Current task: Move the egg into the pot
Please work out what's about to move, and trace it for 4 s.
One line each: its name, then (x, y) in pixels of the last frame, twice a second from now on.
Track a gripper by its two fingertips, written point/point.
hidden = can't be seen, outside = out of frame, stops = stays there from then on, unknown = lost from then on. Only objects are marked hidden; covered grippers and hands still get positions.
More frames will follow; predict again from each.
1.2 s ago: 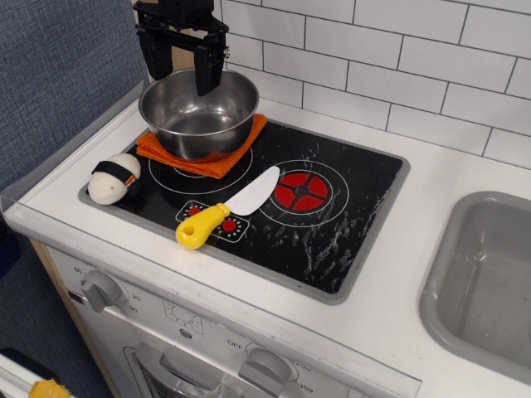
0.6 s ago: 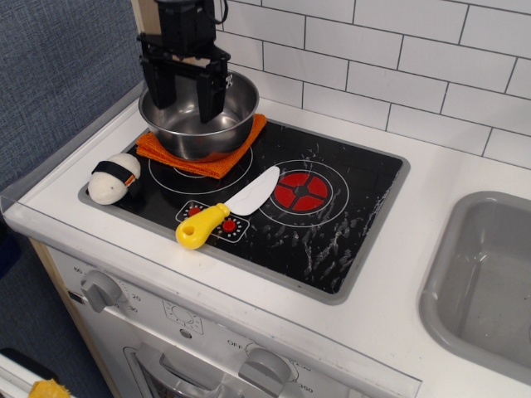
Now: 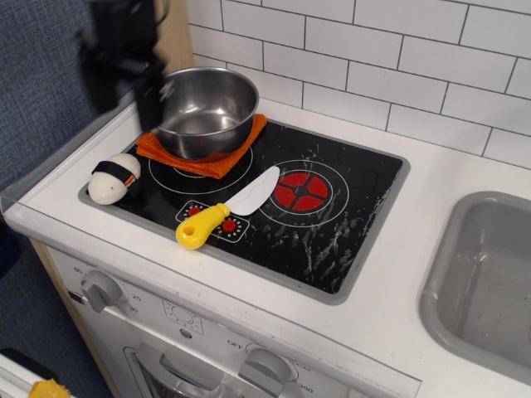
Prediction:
white egg-shaped toy with black band: (114, 179) (112, 179) (105, 178) (108, 171) (142, 132) (176, 92) (203, 101) (222, 118) (218, 119)
black robot gripper: (105, 109)/(150, 128) (76, 170)/(119, 193) (76, 184)/(116, 204) (86, 181)/(118, 195) (121, 143)/(154, 155) (156, 105)/(190, 114) (161, 95)/(203, 107) (158, 92)/(209, 106) (158, 91)/(209, 107)

